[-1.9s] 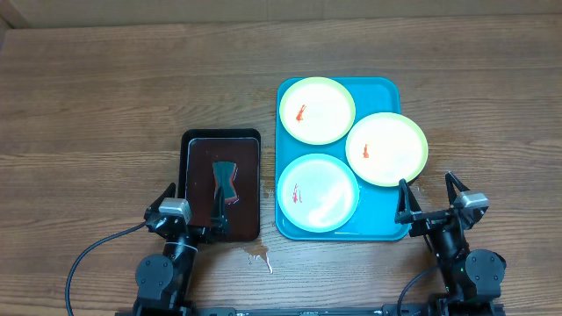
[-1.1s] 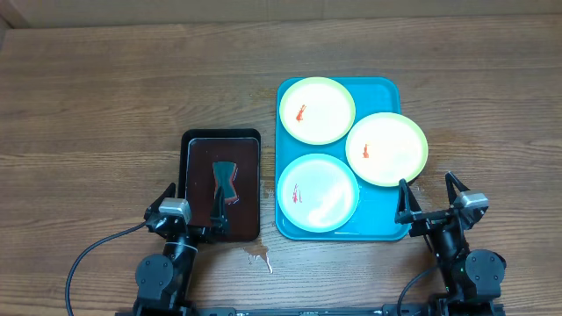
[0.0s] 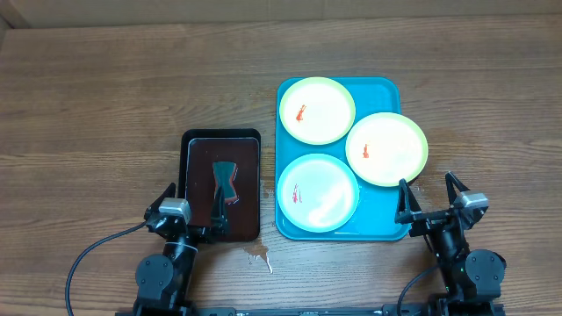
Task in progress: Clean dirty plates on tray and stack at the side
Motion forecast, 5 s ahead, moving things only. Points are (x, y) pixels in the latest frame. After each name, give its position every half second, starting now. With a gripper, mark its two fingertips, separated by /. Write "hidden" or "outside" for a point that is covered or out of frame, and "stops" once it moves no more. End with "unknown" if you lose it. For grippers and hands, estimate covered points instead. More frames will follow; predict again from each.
green and red sponge: (226, 183) (226, 183) (226, 183) (226, 183) (226, 183) (226, 183) (226, 185) (220, 175) (212, 174) (238, 178) (264, 181)
robot's left gripper: (174, 186)/(218, 188) (175, 177)/(220, 184) (159, 160)/(212, 165) (172, 142)/(223, 142) (198, 169)/(239, 165) (204, 189)/(231, 183) (224, 185)/(224, 185) (217, 172)/(218, 172) (209, 169)/(210, 169) (255, 156)/(255, 156) (310, 183)/(310, 183)
robot's right gripper: (402, 181)/(446, 174) (394, 184)/(437, 173) (401, 177)/(448, 161) (396, 130)/(439, 126) (357, 167)/(398, 172) (355, 170)/(395, 178) (362, 172)/(390, 178) (365, 191)/(382, 194) (353, 194)/(362, 195) (357, 193)/(357, 193) (357, 193)/(357, 193)

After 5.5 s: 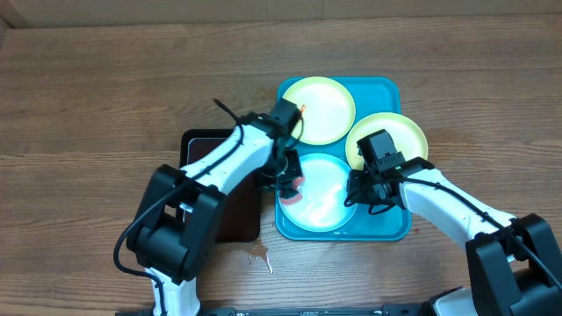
green and red sponge: (291, 185) (301, 192) (311, 196) (315, 189) (314, 182) (296, 174) (277, 166) (253, 166) (234, 180) (214, 195) (214, 195)
light blue plate: (318, 192) (318, 192) (318, 191) (318, 191) (318, 191) (317, 191) (317, 191) (318, 190) (322, 188) (326, 186) (248, 147)
robot's left gripper: (286, 186)/(286, 186) (310, 186)/(311, 186) (302, 201)/(302, 201) (291, 174)/(292, 174) (327, 189)/(327, 189) (304, 206)/(304, 206) (280, 185)/(280, 185) (213, 153)/(213, 153) (210, 197)/(211, 197) (179, 178)/(214, 163) (129, 138)/(171, 110)
robot's right gripper: (357, 193)/(357, 193) (357, 193)/(357, 193) (357, 193)/(357, 193) (357, 193)/(357, 193) (358, 194)/(358, 194) (358, 194)/(358, 194) (357, 194)/(358, 194) (357, 194)/(358, 194) (357, 194)/(358, 194) (364, 182)/(365, 182) (295, 132)/(295, 132)

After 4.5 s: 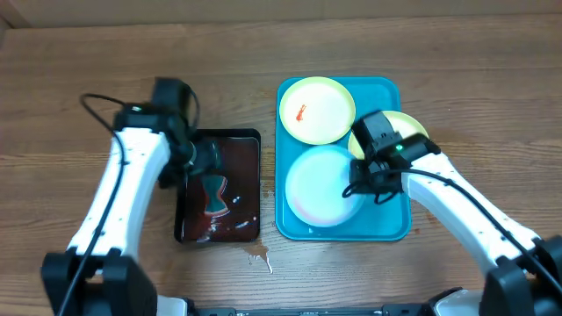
light blue plate: (326, 186) (248, 147) (224, 165) (227, 157) (229, 156) (231, 154) (231, 154) (228, 156) (244, 127) (463, 70) (494, 147)
robot's left gripper: (179, 178)/(214, 163) (129, 138)/(171, 110) (125, 148)/(169, 120) stops
robot's right gripper: (364, 182)/(365, 182) (295, 132)/(295, 132) (267, 152)/(268, 152) (272, 150)/(272, 150) (274, 148)/(274, 148) (274, 148)/(274, 148) (274, 148)/(274, 148) (273, 148)/(273, 148) (301, 114)/(301, 114) (507, 106)/(507, 106) (519, 184)/(519, 184)

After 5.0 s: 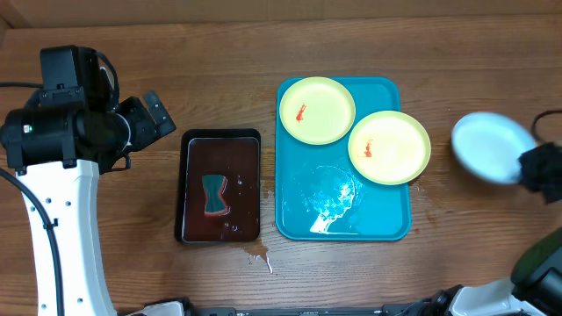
light blue plate: (494, 147) (469, 162) (459, 168) stops
yellow-green plate: (389, 147) (387, 147) (386, 147) (387, 147) (389, 147) (352, 171) (332, 188) stops
robot's left gripper: (123, 148)/(167, 119) (123, 148)/(167, 119) (123, 148)/(167, 119) (123, 148)/(167, 119) (123, 148)/(167, 119) (123, 148)/(167, 119) (124, 149)/(168, 119) (181, 177)/(215, 164) (207, 211)/(215, 207) (209, 208)/(212, 207) (198, 192)/(217, 186)
robot's right gripper: (519, 184)/(519, 184) (475, 197)/(482, 207) (450, 136)/(472, 151) (417, 144)/(436, 149) (427, 160)/(427, 160) (399, 174)/(399, 174) (368, 189)/(384, 191) (370, 154)/(388, 155) (368, 161)/(384, 162) (370, 164)/(383, 165) (376, 173)/(390, 174)

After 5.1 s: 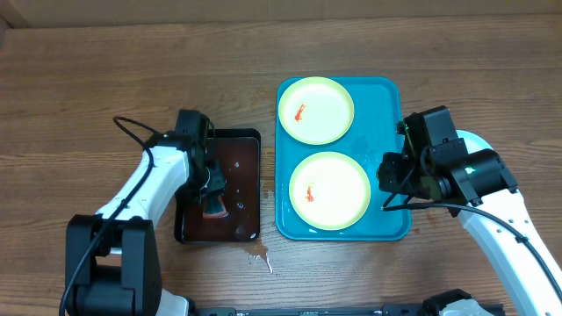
green and red sponge: (213, 199) (209, 206) (204, 169) (209, 156) (214, 143) (296, 150) (306, 178) (313, 170) (316, 195) (304, 183) (316, 179)
robot's left gripper: (201, 197)/(215, 192) (206, 200)/(206, 200) (200, 165)/(200, 165) (197, 162)/(197, 162) (212, 136)/(213, 136) (299, 133)/(300, 133) (306, 172)/(306, 172) (316, 166)/(317, 166) (312, 191)/(312, 191) (296, 176)/(297, 176) (317, 162)/(318, 162)
robot's right gripper: (379, 175)/(393, 177) (386, 177)/(396, 180) (390, 178)/(400, 180) (375, 182)/(384, 183) (365, 191)/(367, 191) stops

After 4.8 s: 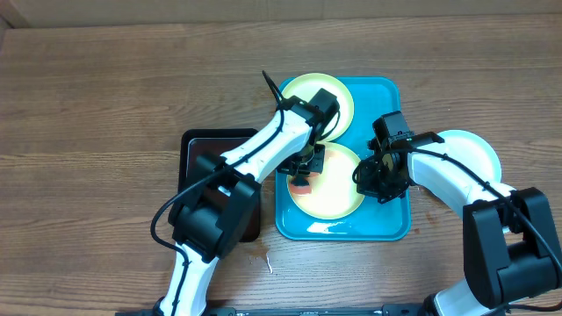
green and red sponge: (302, 180) (337, 177) (299, 183) (319, 165) (338, 192) (299, 185) (262, 158) (220, 192) stops
yellow-green plate: (326, 180) (326, 181) (325, 183) (325, 183) (325, 183) (325, 183) (325, 183) (326, 184) (334, 173) (288, 149) (244, 147)
robot's left gripper: (300, 172)/(300, 172) (342, 175)/(342, 175) (296, 179)/(296, 179) (322, 160)/(323, 160) (338, 190)/(338, 190) (296, 181)/(296, 181) (268, 147)/(269, 147) (215, 185)/(215, 185) (200, 177)/(225, 170) (120, 131)/(161, 102) (116, 138)/(156, 107)
robot's right gripper: (364, 193)/(364, 193) (364, 193)/(364, 193) (363, 192)/(364, 192) (363, 192)/(364, 192) (364, 193)/(364, 193) (364, 193)/(364, 193) (364, 193)/(364, 193) (365, 195)/(365, 195) (382, 195)/(382, 195) (337, 123)/(337, 123) (282, 143)/(282, 143)

